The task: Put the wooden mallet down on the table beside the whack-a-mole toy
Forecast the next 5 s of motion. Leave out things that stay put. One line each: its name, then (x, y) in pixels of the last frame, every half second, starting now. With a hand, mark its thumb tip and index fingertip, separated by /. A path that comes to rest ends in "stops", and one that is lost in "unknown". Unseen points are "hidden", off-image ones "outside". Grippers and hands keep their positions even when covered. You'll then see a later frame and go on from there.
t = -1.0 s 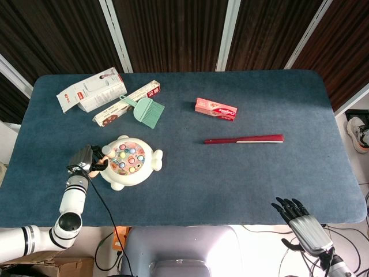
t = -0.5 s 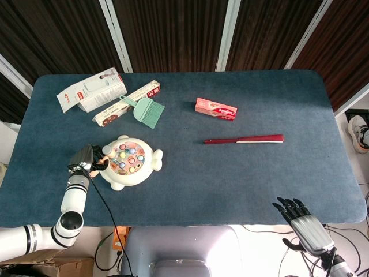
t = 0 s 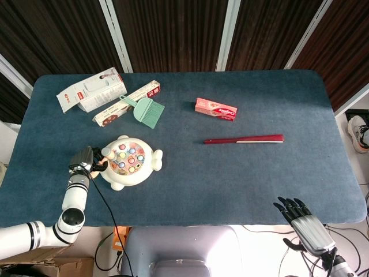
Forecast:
wooden mallet: (103, 162) (108, 158) (113, 159) (114, 159) (93, 164) (76, 174) (71, 180) stops
left robot hand: (106, 163)/(101, 157) (112, 158)/(107, 153) (116, 159)/(111, 154) (118, 159)/(113, 154) (96, 165)/(90, 159) (79, 175)/(75, 170) (75, 180)/(70, 175) (75, 182)/(69, 177) (76, 183)/(72, 175) (77, 183)/(74, 174) (77, 182)/(74, 172)

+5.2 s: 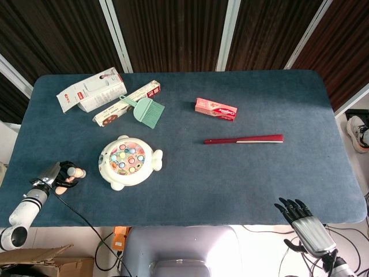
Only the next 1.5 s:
left robot hand: (77, 181)/(73, 171) (77, 183)/(73, 163) (66, 191)/(60, 154) (52, 199)/(43, 158)

